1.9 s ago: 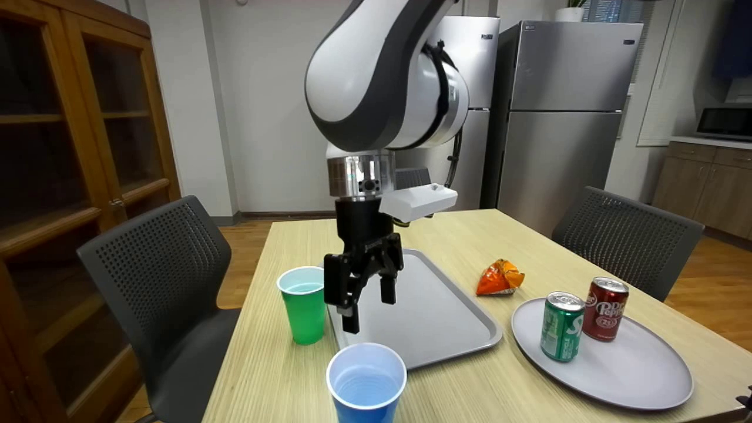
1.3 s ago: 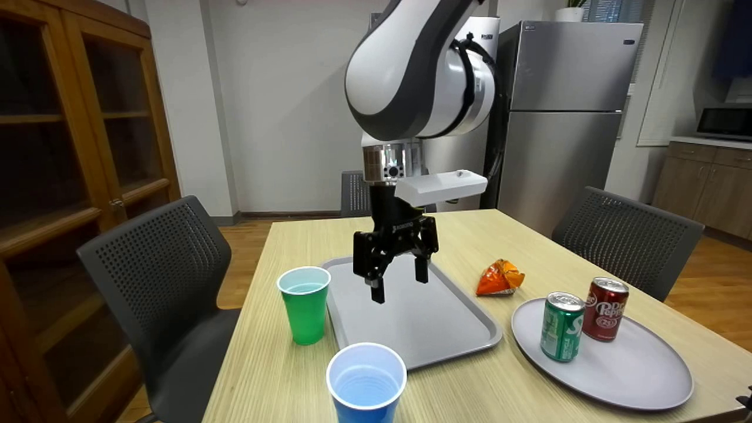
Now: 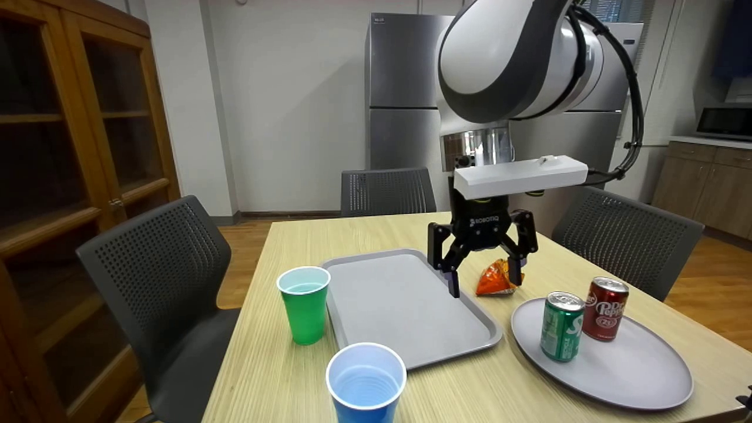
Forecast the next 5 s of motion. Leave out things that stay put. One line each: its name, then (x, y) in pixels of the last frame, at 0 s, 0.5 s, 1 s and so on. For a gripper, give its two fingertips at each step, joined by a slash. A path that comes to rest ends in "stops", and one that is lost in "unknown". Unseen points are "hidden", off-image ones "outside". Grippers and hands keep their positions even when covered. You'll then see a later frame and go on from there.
gripper: (512, 282)/(458, 295) (512, 285)/(458, 298) (526, 285)/(472, 296) (571, 284)/(516, 290) (597, 287)/(540, 290) (596, 290)/(539, 291) (598, 298)/(541, 297) (602, 308)/(544, 308) (600, 316)/(543, 316) (595, 314)/(539, 313) (587, 316)/(544, 317)

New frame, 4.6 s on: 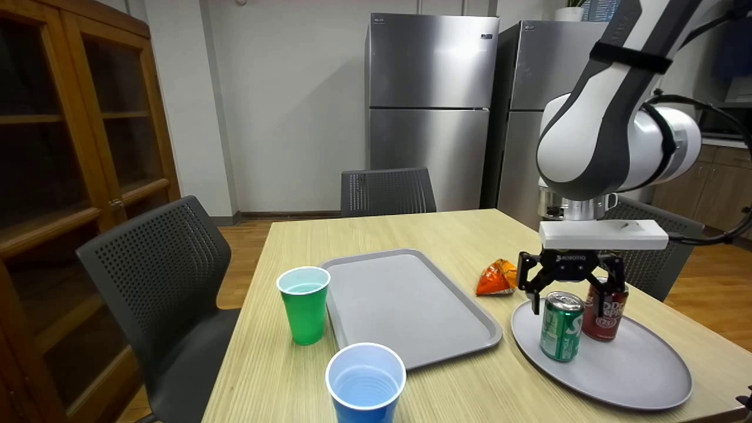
green Sprite can: (562, 327) (562, 327) (559, 327) (533, 307) (500, 290) (454, 284) (414, 290) (394, 298) (392, 303) stops
gripper: (595, 313)/(539, 313) (584, 317)/(546, 318) (581, 317)/(544, 318) (556, 301)/(521, 301) (522, 282)/(488, 283) (472, 275)/(440, 276) (429, 283)/(399, 284) (411, 289)/(381, 291) (409, 292)/(379, 295) (413, 285)/(371, 291) (414, 262)/(370, 268)

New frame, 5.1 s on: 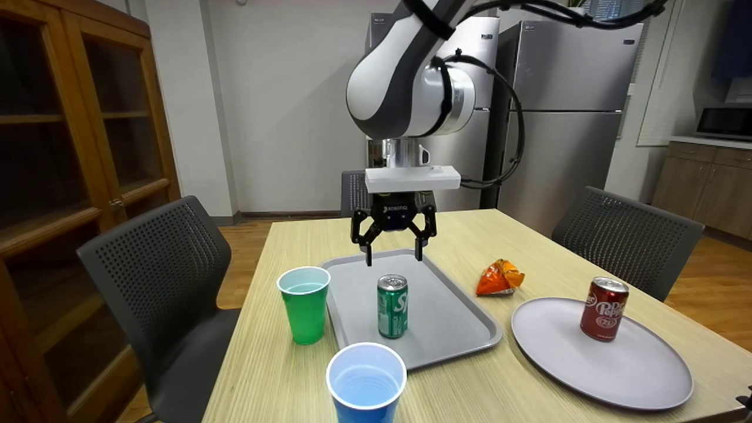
gripper: (416, 259)/(371, 265) (443, 243)/(398, 248) (491, 248)/(443, 250) (555, 254)/(502, 254) (600, 256)/(545, 257) (630, 257)/(571, 257) (631, 259)/(571, 259) (635, 272)/(575, 268) (641, 270)/(581, 265) (647, 279)/(588, 273) (645, 290)/(587, 284)

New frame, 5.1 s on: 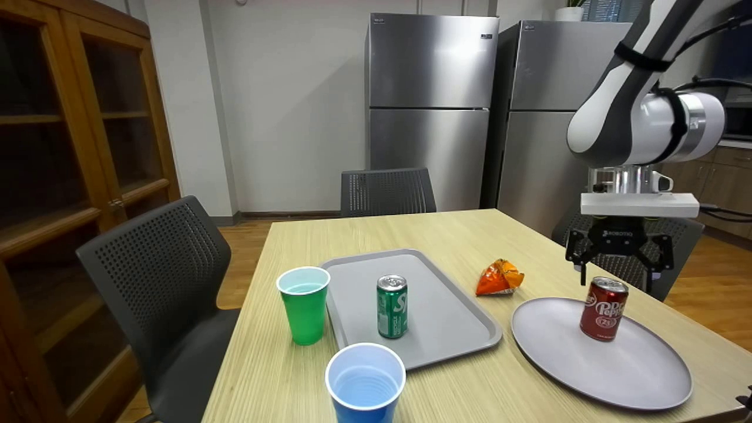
red Dr Pepper can: (604, 309) (604, 309) (604, 309) (603, 308) (591, 291) (569, 271) (543, 255) (513, 257) (484, 267) (461, 273) (450, 276)
gripper: (645, 291)/(586, 285) (643, 296)/(585, 291) (642, 300)/(585, 296) (626, 300)/(588, 297) (614, 287)/(577, 284) (596, 254)/(560, 250) (566, 245)/(532, 241) (532, 250)/(499, 247) (501, 261)/(470, 259) (475, 267)/(446, 265) (464, 270)/(435, 269)

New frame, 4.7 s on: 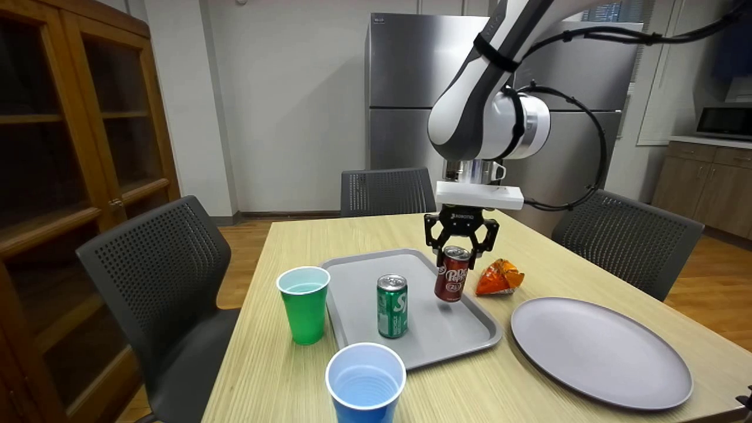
red Dr Pepper can: (452, 274) (448, 278) (444, 283) stops
gripper: (469, 268)/(440, 266) (459, 274)/(430, 273) (458, 278)/(430, 278) (462, 275)/(425, 275) (463, 255)/(421, 254) (483, 242)/(439, 243) (524, 237)/(481, 241) (562, 235)/(519, 241) (580, 236)/(536, 243) stops

